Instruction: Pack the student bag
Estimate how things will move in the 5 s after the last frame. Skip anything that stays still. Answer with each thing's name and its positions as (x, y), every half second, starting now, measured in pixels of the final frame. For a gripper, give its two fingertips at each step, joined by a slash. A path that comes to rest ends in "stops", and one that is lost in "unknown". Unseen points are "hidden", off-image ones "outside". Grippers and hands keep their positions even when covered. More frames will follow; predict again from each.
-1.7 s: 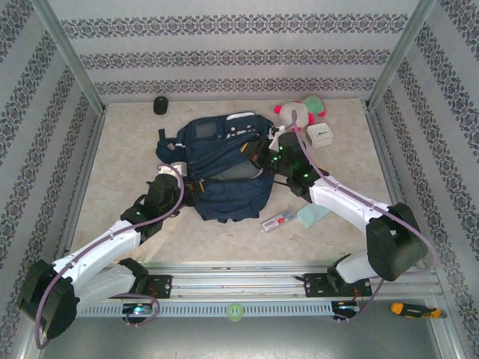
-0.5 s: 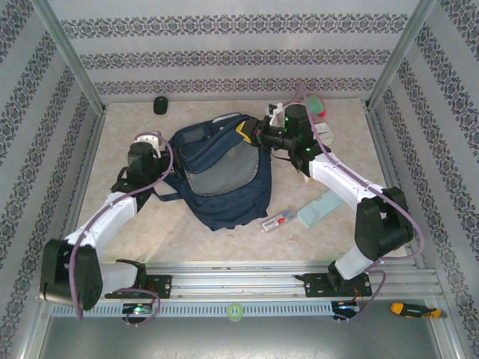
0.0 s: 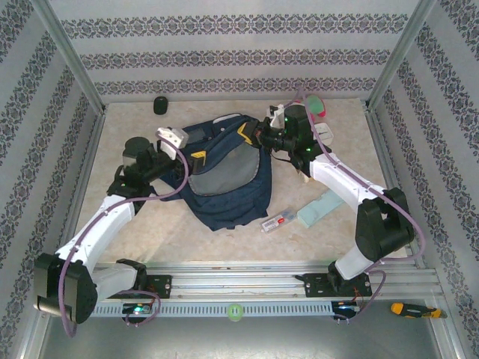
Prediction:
light teal pencil case: (323, 206) (323, 206) (323, 206) (323, 206) (324, 206) (327, 202) (325, 189) (288, 184) (253, 181) (234, 171) (221, 169)
robot's left gripper: (187, 137)/(204, 152) (214, 138)/(226, 162) (213, 145)/(213, 146) (212, 142)/(214, 144) (214, 143)/(215, 144) (214, 143)/(215, 144) (214, 140)/(216, 141) (215, 139)/(216, 140) stops
robot's right gripper: (240, 130)/(240, 131) (234, 135)/(234, 135) (263, 133)/(271, 141) (315, 198)/(333, 211) (312, 201)/(330, 213) (318, 200)/(332, 209) (323, 186)/(334, 192) (289, 181)/(299, 177) (243, 184)/(245, 170) (238, 179)/(234, 161) (244, 167)/(252, 145)

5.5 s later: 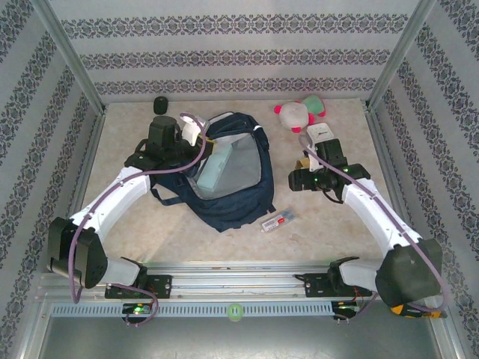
yellow crank pencil sharpener: (309, 170) (310, 170) (311, 170) (306, 164) (270, 159) (241, 170) hidden hidden hidden hidden hidden
robot's left gripper: (212, 142)/(214, 143) (212, 144)/(213, 144) (212, 144)/(213, 145) (212, 144)/(213, 145) (212, 143)/(214, 144) (212, 143)/(214, 143) (217, 150)/(219, 152) (168, 139)/(185, 146) (164, 163)/(178, 174) (173, 160)/(178, 176) (179, 169)/(181, 178)
robot's right gripper: (293, 181)/(314, 179) (300, 174)/(323, 173) (297, 172)/(319, 167) (300, 174)/(315, 170) (263, 152)/(278, 151) (236, 160)/(252, 168) (253, 154)/(271, 160) (234, 197)/(244, 177) (230, 198)/(230, 195) (234, 197)/(234, 197) (235, 196)/(235, 196)

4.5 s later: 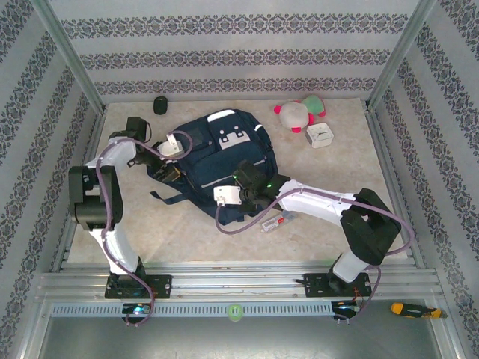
navy blue backpack: (220, 165) (220, 165) (221, 165) (223, 163) (228, 157) (232, 156) (235, 158) (232, 159) (229, 158) stops
robot's left gripper: (173, 159)/(178, 174) (179, 170)/(181, 178) (183, 177)/(183, 178) (189, 179)/(189, 181) (209, 186)/(212, 194) (191, 163)/(198, 181) (212, 158)/(213, 180) (214, 169)/(214, 169) stops
robot's right gripper: (234, 197)/(234, 197) (235, 196)/(235, 196) (237, 195)/(237, 195) (237, 192)/(237, 192) (239, 183)/(239, 183) (258, 184)/(258, 184) (260, 190)/(260, 190) (267, 186)/(267, 177) (254, 175)/(265, 168) (226, 189)/(238, 188) (228, 176)/(230, 176)

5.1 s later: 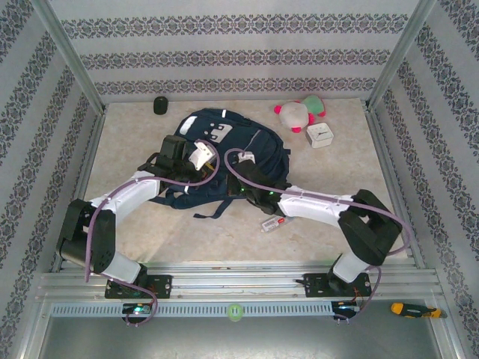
navy blue backpack: (227, 159) (222, 159) (219, 160) (215, 163) (212, 165) (211, 165) (211, 165) (212, 167) (212, 170) (210, 173) (206, 178)
robot's left gripper: (213, 170)/(213, 170) (206, 172)/(206, 172) (230, 172)/(234, 192) (228, 179)/(228, 180) (211, 178)/(213, 193) (231, 186)/(233, 192) (232, 189)/(232, 191) (229, 189)/(229, 191) (211, 178)/(216, 198) (237, 187)/(238, 188) (218, 192)/(218, 193)
robot's right gripper: (231, 177)/(231, 177) (251, 182)/(251, 182) (246, 190)/(246, 190) (258, 182)/(258, 182) (255, 187)/(255, 187) (253, 188)/(253, 188) (247, 193)/(250, 193) (248, 190)/(248, 190) (251, 190)/(251, 190) (253, 187)/(253, 187) (259, 175)/(259, 175)

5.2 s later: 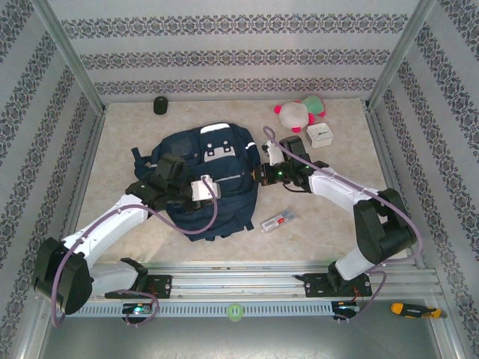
navy blue backpack: (204, 180) (202, 185) (200, 190) (200, 192) (200, 192) (200, 192) (199, 191) (198, 188) stops
robot's left gripper: (214, 196)/(214, 197) (208, 203)/(208, 204) (200, 209)/(199, 220) (200, 192)/(203, 217) (200, 204)/(200, 204) (203, 193)/(206, 211) (213, 198)/(214, 217) (212, 198)/(212, 199) (212, 195)/(212, 196) stops
robot's right gripper: (256, 174)/(256, 174) (252, 167)/(252, 167) (274, 155)/(276, 156) (254, 175)/(260, 166) (239, 199)/(240, 187) (237, 202)/(237, 191) (236, 201)/(236, 190) (233, 198)/(233, 188) (243, 210)/(245, 198) (233, 201)/(235, 191) (232, 195)/(232, 195)

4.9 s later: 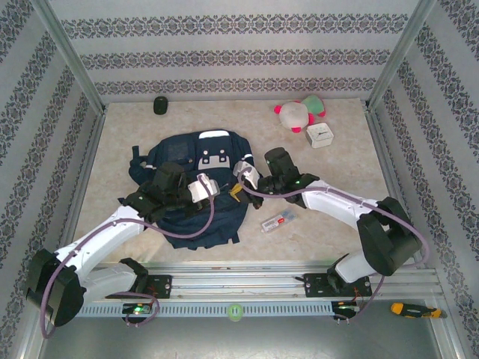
navy blue backpack: (198, 188) (204, 181) (204, 181) (205, 180) (214, 178) (225, 178) (228, 178) stops
robot's left gripper: (212, 195)/(213, 196) (227, 186)/(228, 187) (195, 165)/(213, 172) (171, 200)/(189, 195) (186, 200)/(191, 197) (194, 186)/(198, 183) (181, 181)/(190, 174) (174, 183)/(185, 177) (190, 181)/(202, 182) (197, 188)/(208, 191) (197, 185)/(197, 185)
robot's right gripper: (232, 194)/(232, 194) (236, 192)/(236, 192) (237, 185)/(237, 185) (234, 192)/(234, 192) (233, 195)/(233, 195) (203, 200)/(203, 200) (206, 197)/(215, 192) (221, 203)/(224, 188) (226, 182)/(226, 182) (226, 177)/(226, 177) (227, 172)/(227, 172)

